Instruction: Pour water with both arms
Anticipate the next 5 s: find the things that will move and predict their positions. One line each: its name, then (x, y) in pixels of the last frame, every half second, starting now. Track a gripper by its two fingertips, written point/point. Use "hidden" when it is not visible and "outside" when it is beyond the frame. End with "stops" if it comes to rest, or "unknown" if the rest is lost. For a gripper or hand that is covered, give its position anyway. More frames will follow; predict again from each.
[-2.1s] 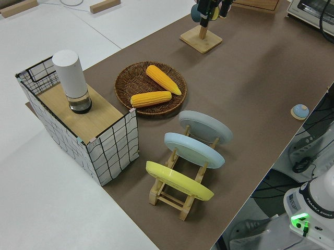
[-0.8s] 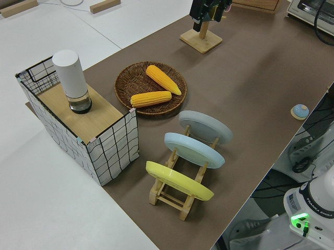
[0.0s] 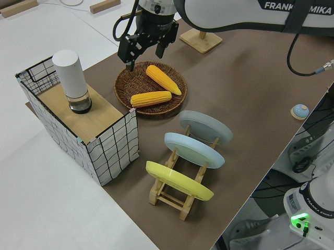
clear bottle with white sleeve: (73, 82) (73, 82) (73, 82) (73, 82) (72, 81) (70, 79) (72, 75) (98, 55) (123, 36) (149, 22) (177, 31)
pink mug: hidden hidden (223, 3) (223, 3) (223, 3) hidden hidden hidden hidden (258, 14) (249, 33)
left gripper: (130, 70)/(159, 57) (93, 89)/(123, 74) (70, 98)/(99, 83) (66, 94)/(92, 81) (63, 91)/(87, 78) (61, 88)/(83, 76) (63, 83)/(83, 71) (88, 62)/(108, 51) (114, 41)/(132, 31) (139, 27)/(157, 17) (168, 37)/(184, 27)
right gripper: outside outside (231, 11)/(224, 4) outside outside outside outside outside outside (264, 11)/(262, 8) (255, 31)/(255, 27)

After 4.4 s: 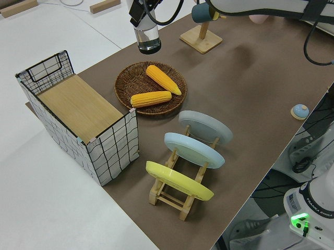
clear bottle with white sleeve: (144, 20) (171, 29) (198, 38) (221, 46) (224, 50) (228, 50) (232, 52) (237, 58) (242, 64) (245, 66) (246, 69)
pink mug: (259, 10) (250, 29) (241, 49) (233, 65) (224, 73) stops
left gripper: (134, 24)/(152, 15) (162, 35)/(179, 25) (191, 45)/(206, 35) (214, 54)/(228, 43) (218, 57)/(232, 47) (221, 57)/(235, 47) (226, 60)/(239, 50) (231, 65)/(244, 55) (237, 70)/(248, 60) (239, 72)/(250, 62) (240, 74)/(251, 64)
right gripper: (266, 7)/(264, 4) (257, 27)/(256, 23) (248, 46)/(249, 42) (240, 64)/(242, 59) (232, 71)/(238, 68) (235, 43)/(244, 38) outside outside outside outside outside

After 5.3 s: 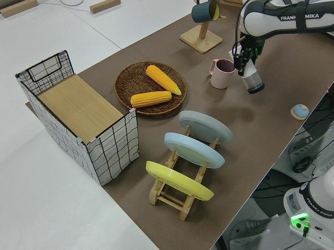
clear bottle with white sleeve: (247, 70) (248, 71) (248, 72) (247, 70) (247, 69) (248, 69) (248, 69) (248, 70) (248, 70) (247, 71) (234, 63)
left gripper: (241, 75)/(252, 65) (241, 76)/(253, 66) (242, 77)/(254, 67) (241, 75)/(253, 65) (241, 74)/(253, 64) (242, 74)/(253, 64) (242, 75)/(254, 64) (242, 75)/(253, 64) (241, 75)/(253, 65) (240, 76)/(253, 66) (228, 69)/(241, 59)

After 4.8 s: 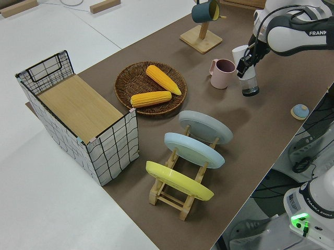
clear bottle with white sleeve: (246, 71) (217, 51) (189, 32) (152, 43) (116, 53) (82, 65) (75, 83) (74, 86) stops
left gripper: (240, 77)/(252, 66) (210, 58)/(224, 48) (181, 40)/(197, 30) (144, 52)/(161, 41) (106, 63)/(126, 52) (71, 75)/(93, 63) (66, 93)/(87, 81) (63, 97)/(89, 83) (66, 96)/(96, 80) (86, 89)/(116, 72) (105, 82)/(135, 63)

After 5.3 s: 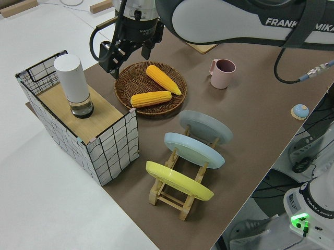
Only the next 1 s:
left gripper: (116, 78)/(146, 59) (150, 55)/(177, 40) (184, 32)/(209, 21)

